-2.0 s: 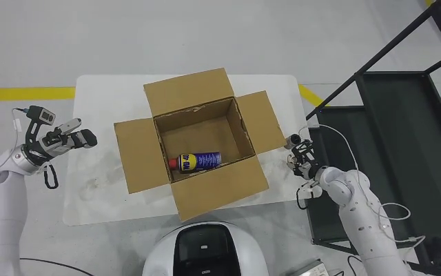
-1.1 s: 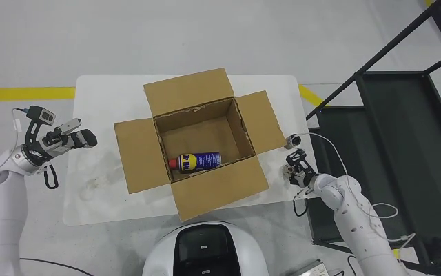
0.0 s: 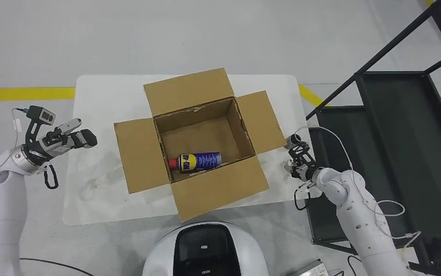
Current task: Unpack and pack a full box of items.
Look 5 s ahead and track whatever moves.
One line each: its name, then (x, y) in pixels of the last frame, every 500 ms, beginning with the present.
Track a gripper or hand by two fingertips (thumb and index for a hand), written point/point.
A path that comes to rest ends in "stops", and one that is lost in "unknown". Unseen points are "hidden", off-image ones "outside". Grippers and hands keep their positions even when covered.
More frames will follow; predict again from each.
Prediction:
round metal flange: (291, 166) (268, 157) (245, 148) (223, 139) (217, 139) (215, 142) (214, 145) stops
small jar with black lid: (292, 141) hidden hidden hidden (292, 141) (292, 141) (292, 141) (292, 141) (292, 141) (291, 140) (285, 127)
robot's right gripper: (284, 167)/(292, 162) (286, 137)/(296, 130) (236, 136)/(243, 128) (215, 140)/(222, 131) (207, 140)/(224, 119) (248, 127)/(276, 102) (290, 147)/(319, 131) (283, 155)/(310, 143) (278, 145)/(306, 135) (283, 140)/(295, 136) (284, 122)/(293, 118)

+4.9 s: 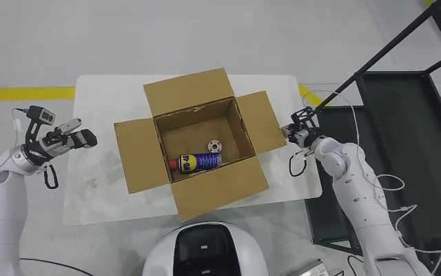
small jar with black lid: (289, 132) (269, 110) (232, 117) (225, 122) (199, 142) (194, 144) (189, 150) (184, 155) stops
robot's left gripper: (97, 134)/(77, 120) (97, 134)/(77, 120) (97, 134)/(77, 120) (97, 134)/(77, 120) (97, 134)/(77, 120) (97, 134)/(77, 120) (105, 141)/(87, 124) (124, 143)/(104, 124) (134, 133)/(108, 112) (155, 126)/(131, 107) (173, 134)/(155, 114)
robot's right gripper: (282, 130)/(290, 126) (265, 109)/(274, 103) (227, 118)/(235, 110) (224, 122)/(232, 114) (192, 145)/(196, 135) (188, 149)/(195, 129) (186, 131)/(202, 99) (212, 125)/(235, 99) (226, 117)/(249, 102) (260, 115)/(286, 112) (265, 119)/(284, 126)

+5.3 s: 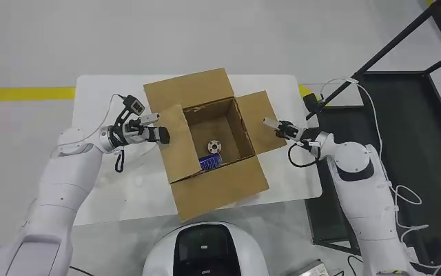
cardboard box: (206, 141) (206, 141) (206, 141) (204, 141) (202, 142) (201, 143) (198, 144) (197, 146) stops
WD-40 spray can: (197, 166) (197, 166) (197, 166) (195, 166) (194, 166) (194, 166) (190, 167) (187, 169) stops
round metal flange: (214, 147) (214, 147) (214, 147) (213, 146) (212, 146) (212, 147) (209, 150) (206, 152) stops
clear tape strip: (123, 169) (123, 169) (123, 169) (121, 169) (121, 169) (120, 169) (116, 169) (114, 169) stops
robot's left gripper: (172, 134)/(156, 115) (171, 134)/(157, 116) (175, 137)/(168, 121) (173, 131)/(169, 119) (158, 122)/(151, 108) (152, 121)/(145, 107) (137, 116)/(130, 100) (128, 112)/(124, 95) (142, 107)/(140, 91) (149, 99)/(148, 82) (150, 92)/(143, 74)
robot's right gripper: (264, 120)/(277, 126) (263, 124)/(281, 126) (276, 121)/(292, 132) (272, 110)/(271, 127) (230, 132)/(232, 145) (236, 125)/(243, 136) (243, 133)/(250, 147) (235, 144)/(242, 158) (240, 159)/(250, 172) (229, 169)/(238, 182) (243, 174)/(255, 184)

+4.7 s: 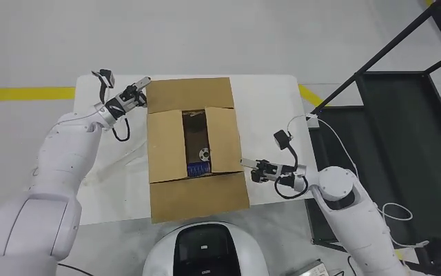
robot's left gripper: (150, 96)/(149, 78) (150, 90)/(141, 73) (155, 103)/(143, 90) (155, 118)/(145, 109) (157, 140)/(152, 135) (151, 140)/(152, 139) (135, 119)/(127, 115) (116, 128)/(97, 123) (113, 138)/(91, 134) (112, 126)/(89, 114) (121, 147)/(100, 129)
robot's right gripper: (241, 160)/(251, 172) (237, 178)/(245, 190) (235, 184)/(247, 194) (234, 174)/(236, 190) (236, 142)/(234, 161) (228, 128)/(229, 141) (220, 122)/(223, 134) (216, 118)/(221, 129) (214, 120)/(220, 132) stops

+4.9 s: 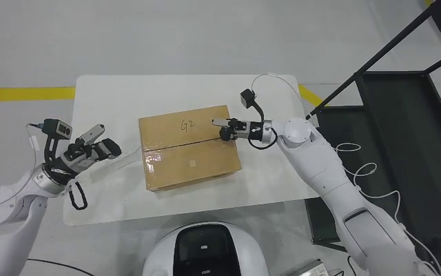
clear tape strip: (106, 170) (106, 170) (106, 170) (106, 170) (106, 170) (106, 170) (106, 170) (105, 165) (105, 155) (111, 147) (128, 149)
robot's left gripper: (120, 142)/(100, 126) (121, 151)/(100, 132) (110, 150)/(80, 126) (113, 166)/(78, 143) (115, 171)/(81, 149) (127, 185)/(98, 163) (127, 177)/(102, 155) (120, 162)/(114, 157) (104, 148)/(104, 148) (121, 137)/(121, 137) (140, 148)/(129, 133)

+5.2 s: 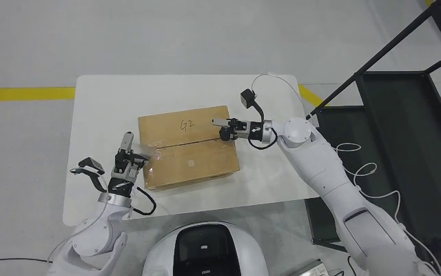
clear tape strip: (134, 150) (141, 148) (158, 148) (171, 146) (185, 144) stops
robot's left gripper: (143, 151)/(128, 133) (152, 145)/(142, 127) (168, 146)/(165, 128) (178, 141)/(179, 125) (197, 138)/(204, 125) (210, 136)/(219, 122) (204, 137)/(206, 121) (173, 157)/(178, 145) (156, 146)/(167, 141) (146, 146)/(159, 137) (163, 142)/(172, 131)
robot's right gripper: (214, 120)/(220, 132) (214, 120)/(220, 132) (214, 120)/(220, 132) (219, 113)/(224, 126) (240, 110)/(243, 124) (254, 106)/(257, 122) (249, 108)/(254, 119) (246, 106)/(251, 117) stops

